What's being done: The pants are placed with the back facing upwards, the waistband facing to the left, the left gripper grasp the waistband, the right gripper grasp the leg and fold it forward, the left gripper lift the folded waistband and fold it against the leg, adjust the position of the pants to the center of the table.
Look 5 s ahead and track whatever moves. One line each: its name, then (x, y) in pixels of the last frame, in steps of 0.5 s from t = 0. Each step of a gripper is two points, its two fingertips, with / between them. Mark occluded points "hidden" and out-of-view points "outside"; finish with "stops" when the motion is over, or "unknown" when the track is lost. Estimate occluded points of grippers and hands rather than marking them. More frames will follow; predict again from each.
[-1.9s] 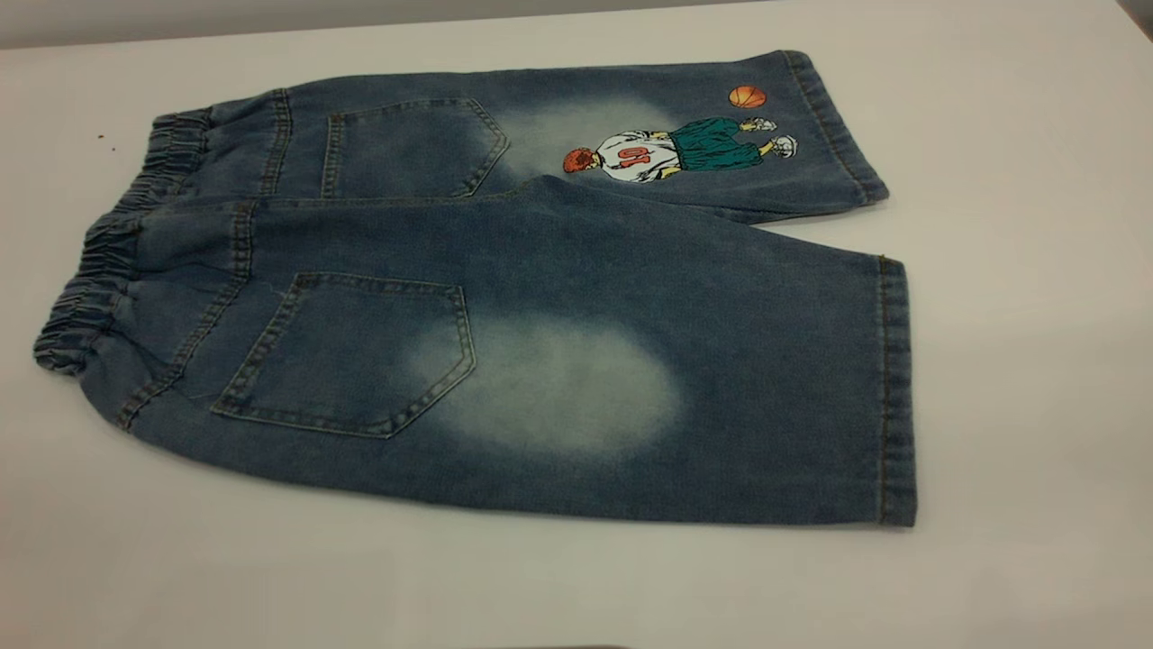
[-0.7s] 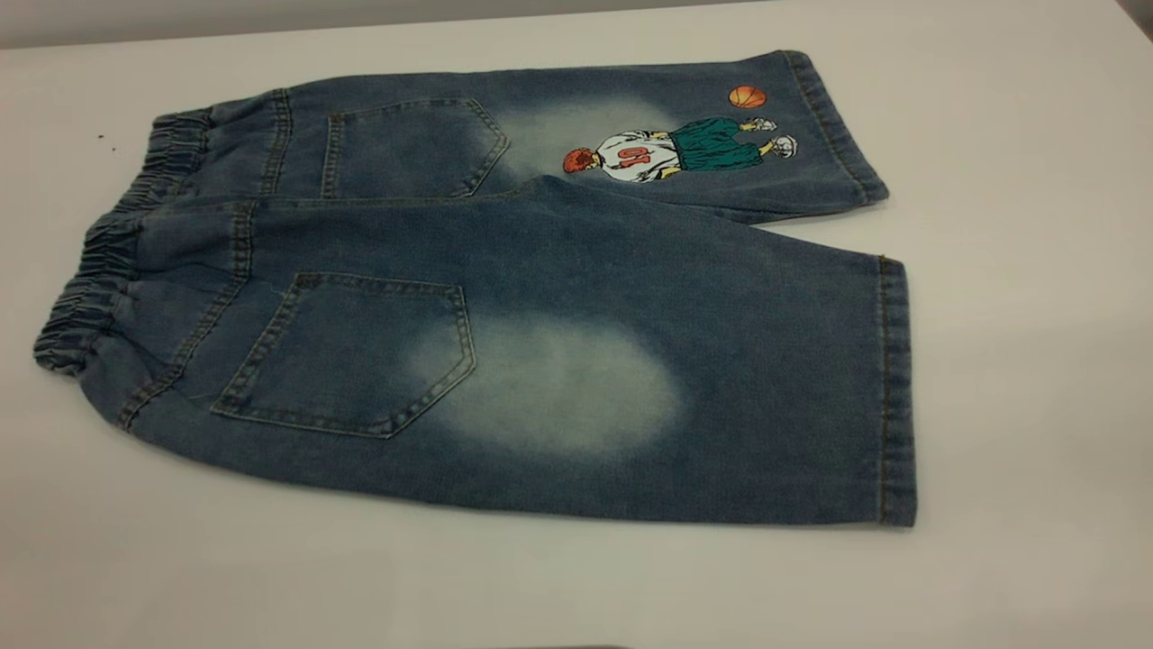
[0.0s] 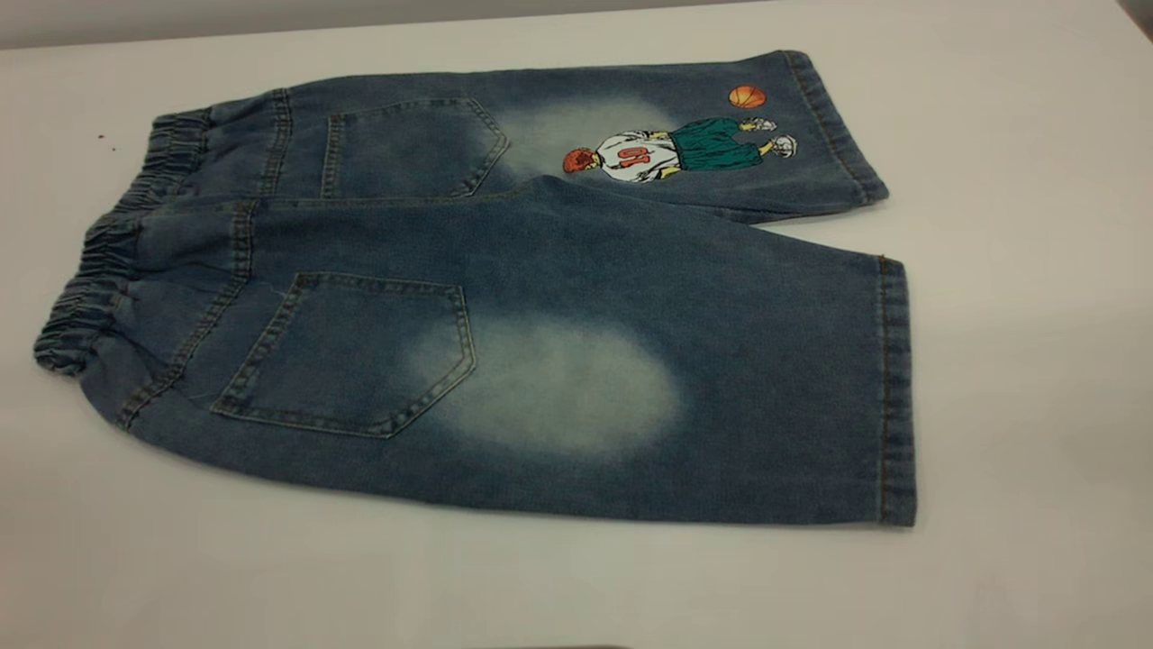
blue denim pants: (508, 288) (508, 288) (508, 288) (508, 288) (508, 288) (507, 289) (496, 297) (483, 299) (473, 302) stops
left gripper: outside outside outside (63, 334)/(5, 357) (83, 351)/(47, 363) (99, 362)/(85, 366) (82, 344)/(70, 351) (38, 293)/(27, 300) (19, 258)/(9, 266) (16, 249)/(7, 258) (16, 249)/(7, 258)
right gripper: outside outside outside outside outside outside outside outside (937, 544)/(1086, 507) (907, 585)/(1014, 562) (872, 592)/(941, 583)

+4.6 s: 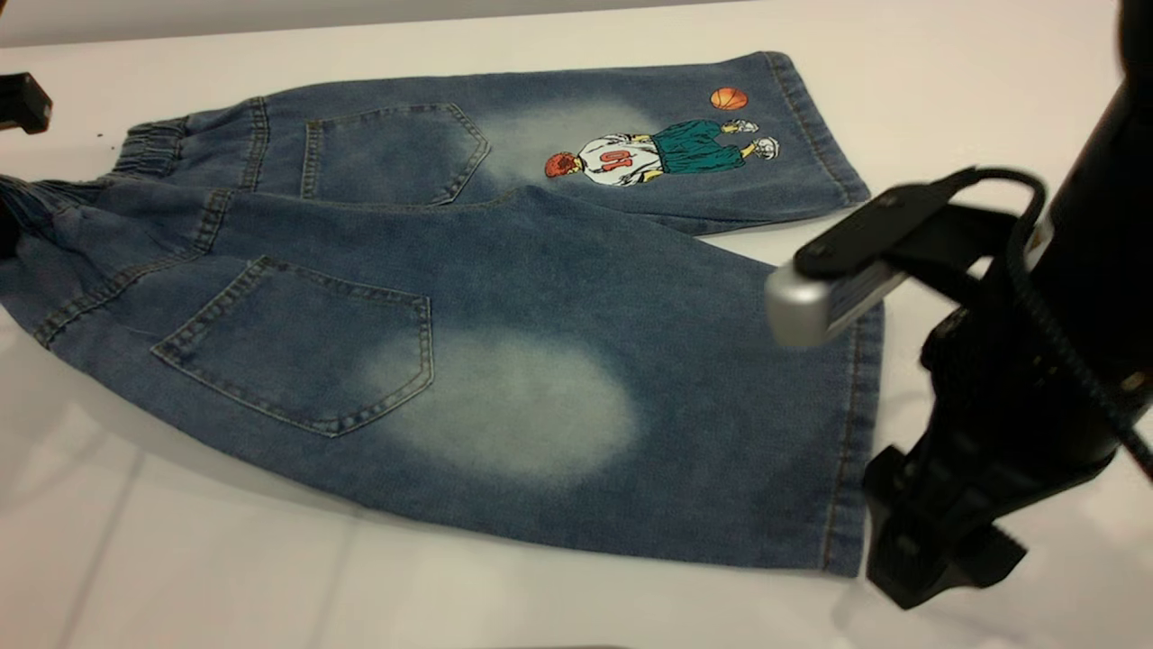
blue denim pants: (470, 303) (470, 303) (470, 303) (468, 303) (451, 262) (449, 246) (457, 254) stops
left gripper: (16, 249)/(7, 258) (16, 249)/(7, 258) (16, 249)/(7, 258) (21, 248)/(12, 257) (55, 211)/(44, 224) (82, 155)/(70, 170) (100, 100)/(85, 115) (110, 69)/(94, 85) stops
right gripper: (895, 602)/(984, 584) (864, 588)/(924, 583) (832, 574)/(864, 581) (807, 558)/(830, 571) (767, 329)/(787, 346) (736, 251)/(756, 268) (713, 299)/(735, 315) (688, 332)/(711, 345) (660, 344)/(680, 356) (632, 355)/(650, 366) (626, 357)/(642, 368)

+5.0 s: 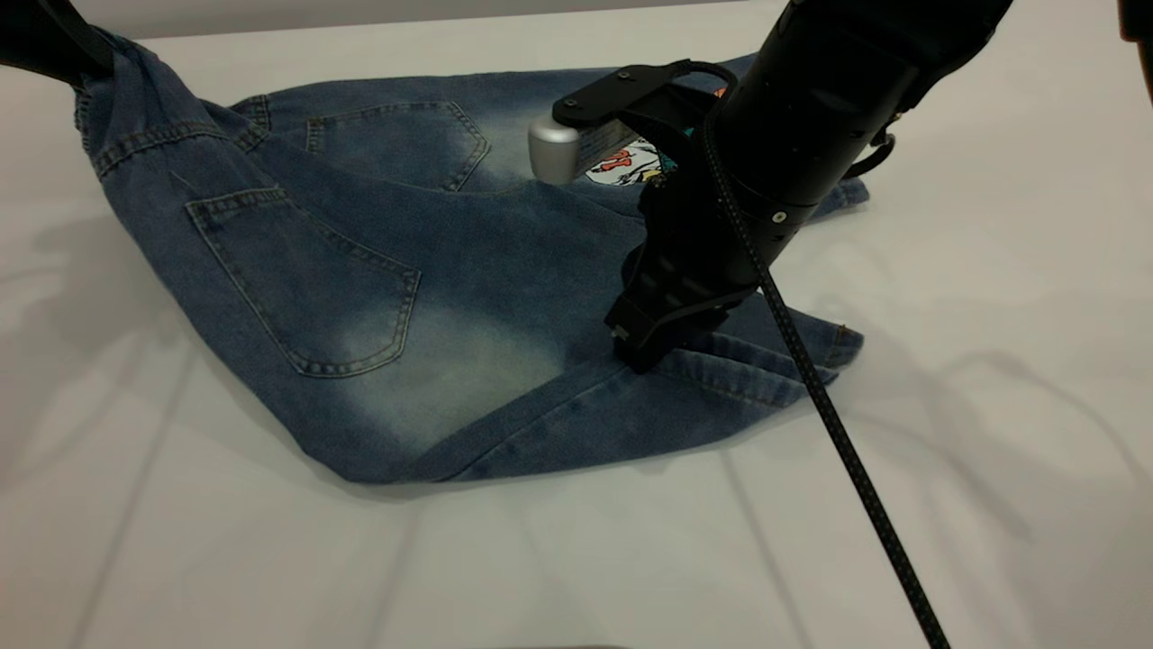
blue denim pants: (461, 260) (461, 255) (461, 250) (474, 206) (488, 153) (486, 134) (490, 123) (489, 131) stops
left gripper: (112, 69)/(95, 85) (114, 65)/(98, 81) (117, 62)/(101, 77) (129, 34)/(112, 50) outside (177, 40)/(118, 78) (205, 67)/(86, 128) outside outside outside (135, 103)/(50, 126)
right gripper: (627, 361)/(643, 371) (617, 318)/(634, 328) (606, 275)/(624, 285) (655, 119)/(673, 131) (764, 25)/(782, 35) (767, 2)/(786, 9) outside outside outside outside outside

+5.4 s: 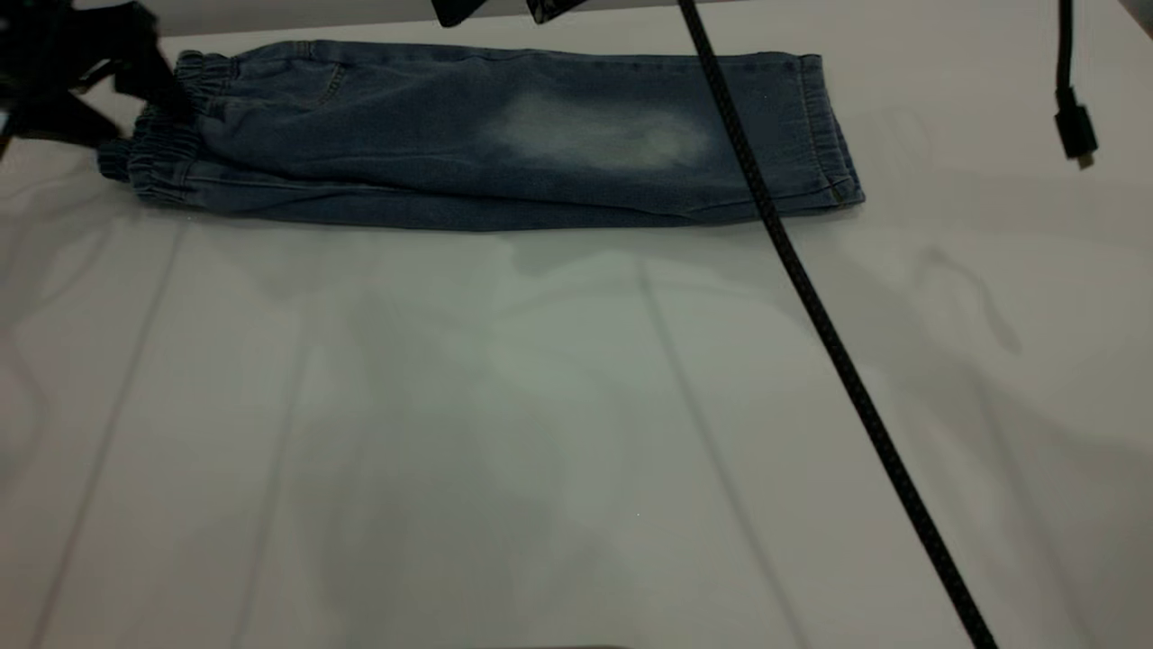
blue denim pants: (488, 139) (530, 127) (533, 110) (540, 139) (571, 140) (597, 141) (610, 141) (650, 150) (662, 156) (666, 166) (649, 174)
left gripper: (193, 119)/(124, 142) (236, 114)/(223, 126) outside outside outside outside outside outside outside (625, 177)/(580, 137) (624, 228)/(595, 204)
right gripper: (443, 25)/(541, 22) (480, 125)/(559, 118) (494, 184)/(521, 186) (464, 214)/(486, 215) (602, 211)/(622, 204) (701, 209)/(719, 197) outside outside outside outside outside

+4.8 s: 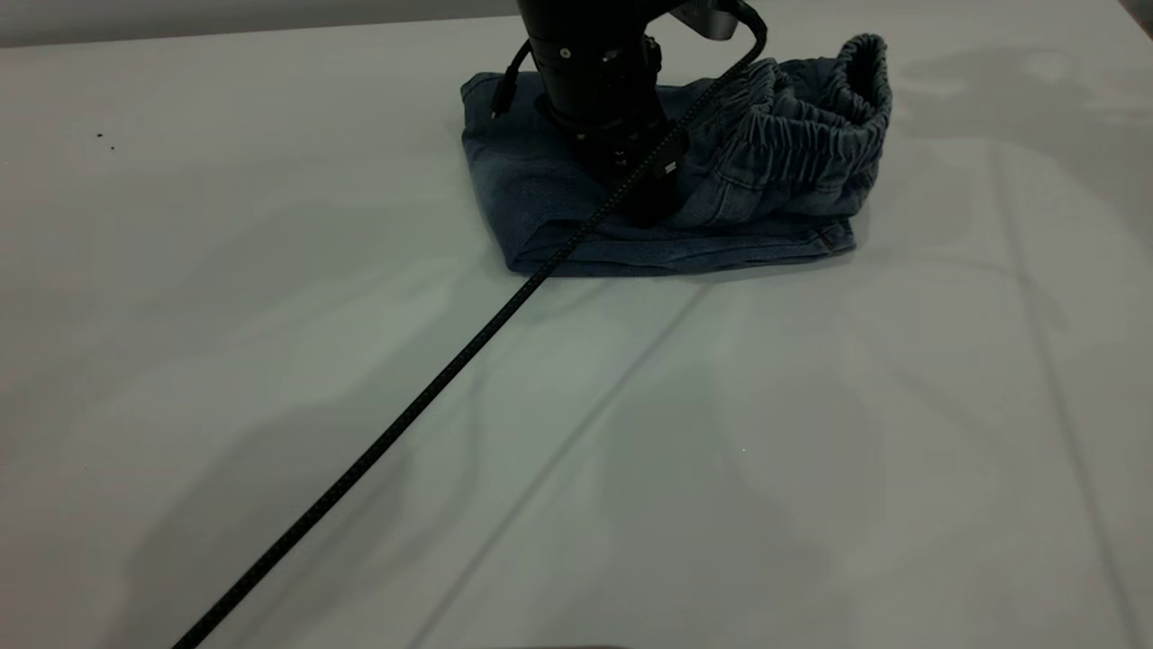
blue denim pants: (667, 168) (612, 187) (600, 193) (597, 193) (635, 154) (635, 154) (562, 190) (542, 199) stops
left gripper: (654, 222)/(622, 198) (560, 240)/(537, 215) (581, 178)/(532, 142) (638, 182)/(593, 147) (715, 89)/(692, 77) (709, 132)/(691, 124) (627, 190)/(609, 183) outside outside outside outside

